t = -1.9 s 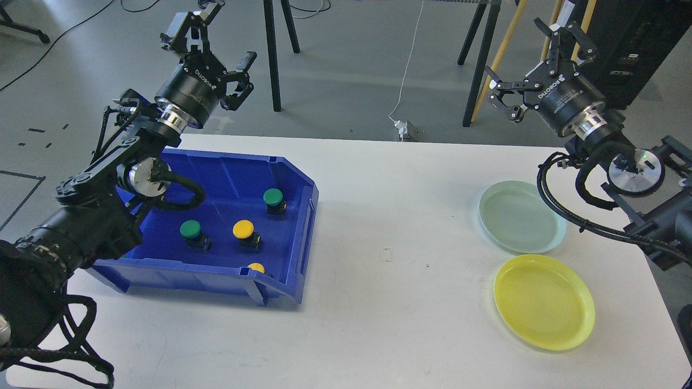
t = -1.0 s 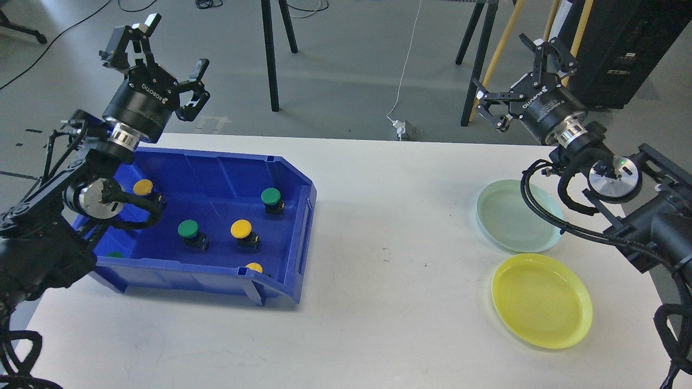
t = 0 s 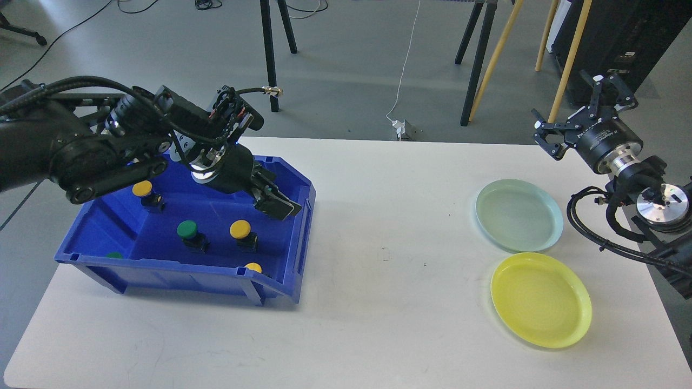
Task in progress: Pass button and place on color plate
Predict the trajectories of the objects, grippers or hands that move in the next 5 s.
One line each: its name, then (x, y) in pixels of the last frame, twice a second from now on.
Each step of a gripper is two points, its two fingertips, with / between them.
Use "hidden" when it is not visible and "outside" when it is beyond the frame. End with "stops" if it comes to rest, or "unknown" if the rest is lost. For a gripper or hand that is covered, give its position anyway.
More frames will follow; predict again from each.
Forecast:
yellow push button: (245, 234) (245, 234) (245, 234) (245, 232) (233, 201) (282, 124) (387, 97) (427, 99) (421, 93) stops
robot's left gripper: (290, 208)/(265, 180) (263, 235)/(238, 209) (241, 238)/(222, 221) (232, 231)/(232, 231) (218, 210)/(218, 210) (226, 98)/(226, 98) (399, 101)/(399, 101) (407, 106)/(407, 106) (406, 105)/(406, 105) stops
robot's right gripper: (581, 73)/(536, 108) (580, 71)/(535, 106) (581, 73)/(536, 108) (581, 76)/(536, 111) (582, 76)/(537, 111) (578, 78)/(534, 113) (520, 102)/(493, 148) (455, 94)/(435, 146) (431, 85)/(412, 138) (443, 83)/(422, 136) (442, 79)/(420, 131)

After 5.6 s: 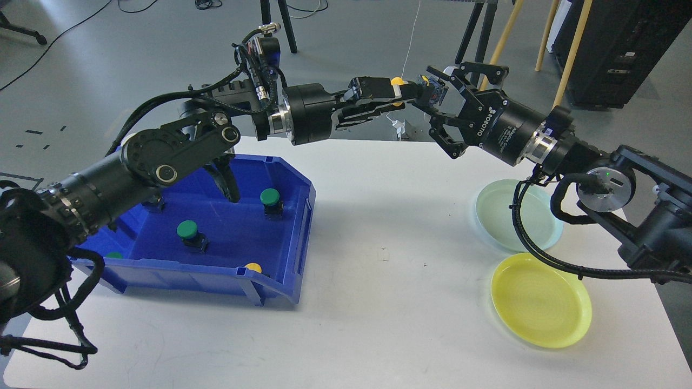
yellow push button: (418, 91) (422, 95) (523, 133) (567, 286) (566, 297) (562, 301) stops
green push button: (194, 236) (194, 236) (194, 236) (194, 236) (194, 236) (194, 236) (194, 236) (206, 212) (271, 127) (404, 84) (404, 82)
robot's left gripper: (403, 104)/(403, 104) (403, 79)/(387, 106) (312, 57)/(302, 90) (245, 119)/(215, 111) (214, 227)/(187, 203) (206, 238)/(178, 216) (202, 242)/(179, 227) (192, 235)/(192, 234) (272, 110)/(271, 111) (393, 82)/(392, 83) (391, 80)/(390, 81)
robot's right gripper: (420, 83)/(420, 83) (425, 87)/(425, 87) (540, 154)/(540, 154) (578, 275)/(563, 291) (599, 270)/(561, 303) outside/(654, 177) outside/(654, 187) outside/(653, 201) outside/(648, 158) (525, 79)/(492, 134) (433, 77)/(413, 131)

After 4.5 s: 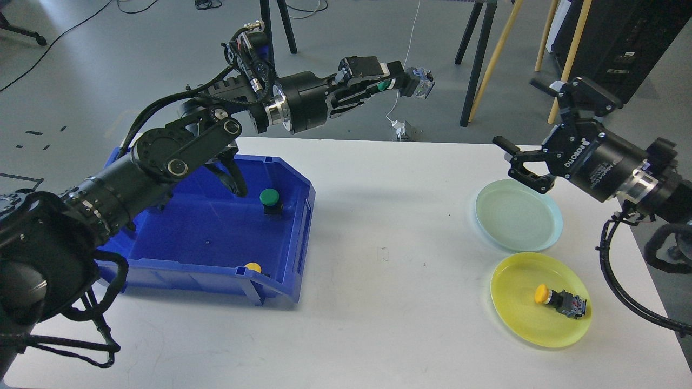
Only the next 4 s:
green push button: (407, 83) (404, 82) (401, 81) (399, 81) (399, 81) (411, 84) (518, 119) (524, 187) (528, 202)
robot's left gripper: (393, 82)/(392, 83) (390, 80)/(389, 81) (387, 80)/(386, 82) (386, 80)/(385, 82) (389, 76)/(381, 88) (383, 61)/(370, 91) (329, 39)/(327, 76) (279, 33)/(282, 71) outside/(212, 38)
robot's right gripper: (521, 79)/(488, 134) (432, 77)/(412, 131) (423, 56)/(398, 106) (403, 77)/(403, 77) (402, 76)/(402, 76) (404, 77)/(404, 77) (527, 131)/(527, 132) (551, 183)/(517, 212) (561, 55)/(512, 93)

